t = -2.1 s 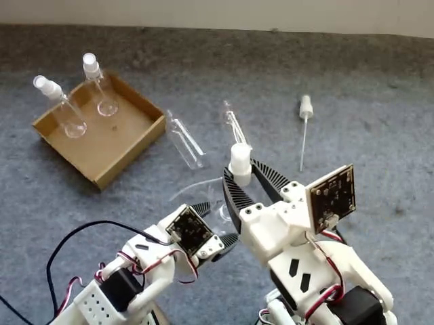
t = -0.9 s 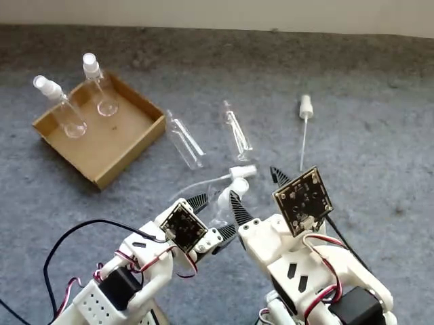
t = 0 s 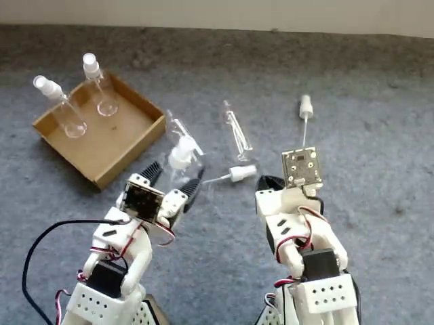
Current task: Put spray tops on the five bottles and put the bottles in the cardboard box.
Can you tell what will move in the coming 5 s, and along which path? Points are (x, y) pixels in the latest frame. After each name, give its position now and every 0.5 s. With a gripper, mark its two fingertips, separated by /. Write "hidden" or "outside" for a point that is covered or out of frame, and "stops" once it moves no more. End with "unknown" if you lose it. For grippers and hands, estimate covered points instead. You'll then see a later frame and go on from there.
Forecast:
clear plastic bottle: (179, 174) (136, 150) (133, 145) (126, 125) (122, 111) (126, 103) (124, 104) (126, 109) (126, 111) (128, 111) (130, 113)
white spray top: (182, 154) (134, 133) (131, 128) (125, 99) (121, 81) (127, 72) (124, 73) (127, 80) (128, 82) (130, 82) (132, 84)
left gripper: (163, 156)/(205, 167) (118, 133)/(163, 133) (114, 131)/(161, 130) (109, 112)/(154, 109) (106, 96)/(146, 93) (110, 91)/(150, 87) (108, 90)/(146, 86) (111, 95)/(149, 92) (112, 97)/(150, 93) (112, 97)/(152, 94) (112, 97)/(156, 96)
right gripper: (260, 178)/(265, 176) (257, 183)/(262, 181) (256, 189)/(261, 187) (256, 194)/(261, 192) stops

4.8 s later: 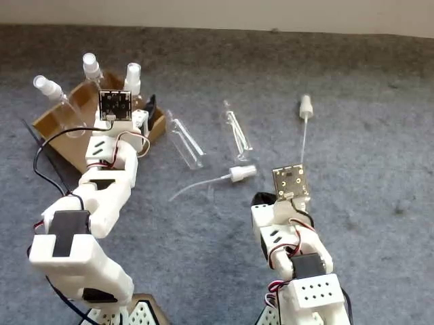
clear plastic bottle: (186, 141) (186, 141) (186, 141) (186, 141) (186, 141) (186, 141) (186, 141) (186, 141) (184, 141) (182, 141) (206, 127)
left gripper: (112, 97)/(155, 94) (112, 96)/(159, 99) (109, 93)/(165, 104) (99, 87)/(161, 95) (92, 86)/(167, 89) (130, 97)/(207, 103) (157, 117)/(226, 123) (162, 131)/(219, 132) (162, 139)/(212, 138) (167, 141)/(202, 145) (191, 125)/(225, 133)
right gripper: (256, 194)/(261, 192) (256, 194)/(261, 192) (256, 194)/(261, 192) (256, 194)/(261, 192) (259, 194)/(264, 192) (282, 193)/(287, 191) (298, 186)/(303, 184) (302, 180)/(307, 178) stops

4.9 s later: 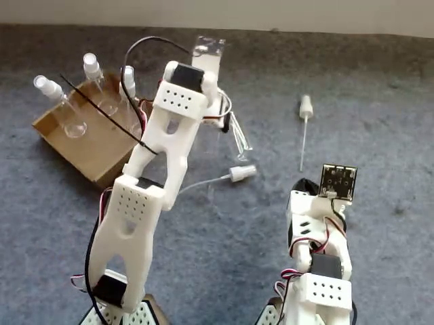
clear plastic bottle: (207, 127) (201, 127) (196, 163) (191, 200) (188, 222) (189, 223) (190, 226) (191, 222) (193, 215) hidden (179, 167)
left gripper: (192, 125)/(226, 133) (184, 125)/(218, 136) (182, 158)/(209, 175) (180, 190)/(200, 213) (180, 209)/(196, 235) (183, 209)/(200, 234) (185, 212)/(202, 238) (186, 209)/(203, 235) (187, 183)/(213, 210) (182, 155)/(223, 180) (160, 156)/(207, 170)
right gripper: (300, 179)/(305, 178) (300, 179)/(305, 178) (300, 179)/(305, 178) (300, 179)/(305, 178) (300, 179)/(305, 178) (300, 179)/(305, 178) (300, 179)/(305, 178) (300, 179)/(305, 178) (300, 179)/(305, 178) (297, 186)/(302, 185) (298, 190)/(306, 189)

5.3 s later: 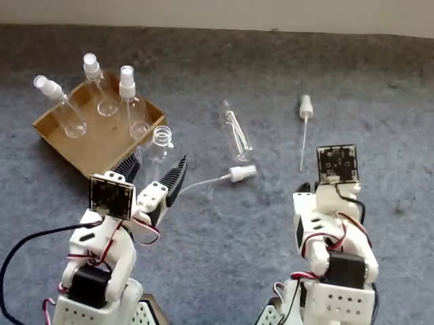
clear plastic bottle: (155, 159) (164, 162) (173, 166) (182, 169) (183, 170) (184, 171) (186, 175) (194, 181) (203, 188) (213, 196) (226, 206)
white spray top: (305, 121) (305, 121) (305, 121) (305, 121) hidden hidden hidden hidden hidden (337, 48) (336, 91)
left gripper: (139, 149)/(187, 154) (149, 152)/(195, 158) (159, 154)/(203, 162) (170, 157)/(212, 166) (170, 157)/(212, 166) (171, 157)/(211, 169) (174, 160)/(213, 173) (183, 167)/(221, 181) (191, 173)/(229, 189) (202, 180)/(238, 198) (220, 188)/(254, 211)
right gripper: (307, 182)/(318, 181) (307, 156)/(323, 156) (307, 131)/(328, 130) (307, 105)/(332, 105) (295, 106)/(321, 106) (296, 106)/(319, 106) (300, 104)/(315, 104) (309, 75)/(328, 75) (318, 47)/(341, 47) (324, 32)/(351, 32) (322, 74)/(349, 73)

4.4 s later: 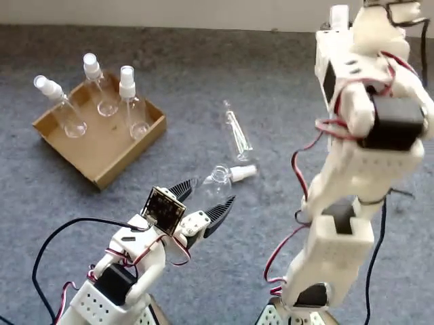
clear plastic bottle: (210, 194) (224, 204) (237, 215) (250, 225) (250, 227) (249, 228) (248, 229) (244, 223) (243, 221) stops
white spray top: (338, 39) (336, 83) (335, 126) (334, 169) (325, 159) (316, 149) (307, 139) (280, 165) (269, 188) (265, 191) (269, 191)
left gripper: (198, 179)/(235, 196) (216, 186)/(251, 209) (234, 194)/(267, 222) (252, 201)/(283, 235) (252, 203)/(282, 236) (251, 205)/(281, 238) (250, 207)/(279, 239) (243, 199)/(274, 233) (241, 196)/(271, 231) (239, 195)/(270, 228) (240, 196)/(271, 226)
right gripper: (325, 24)/(351, 24) (322, 66)/(349, 65) (320, 108)/(348, 105) (317, 150)/(346, 146) (313, 137)/(340, 135) (308, 123)/(333, 124) (304, 109)/(327, 112) (270, 148)/(295, 146) (255, 174)/(283, 171) (258, 180)/(284, 170) (275, 175)/(302, 164)

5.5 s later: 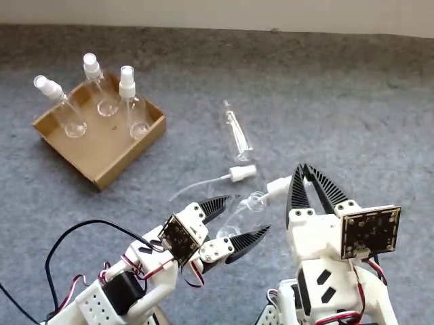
clear plastic bottle: (241, 218) (241, 218) (241, 218) (242, 217) (242, 216) (241, 216) (241, 216) (241, 216) (237, 211) (229, 202) (227, 198)
white spray top: (278, 189) (262, 191) (264, 191) (264, 191) (261, 191) (256, 190) (256, 190) (256, 190) (250, 184) (242, 174) (239, 171)
left gripper: (240, 196)/(271, 225) (240, 196)/(271, 225) (240, 195)/(271, 225) (240, 195)/(272, 224) (240, 194)/(272, 223) (239, 193)/(271, 222) (239, 193)/(271, 222) (239, 193)/(271, 222) (233, 188)/(264, 218) (222, 180)/(253, 212) (219, 178)/(250, 209)
right gripper: (300, 164)/(306, 164) (267, 165)/(273, 164) (303, 162)/(309, 161) (312, 146)/(318, 146) (295, 145)/(300, 145) (278, 151)/(283, 150) (268, 152)/(274, 151) (259, 153)/(265, 152) (252, 165)/(257, 164) (247, 186)/(251, 184) (245, 189)/(250, 187)

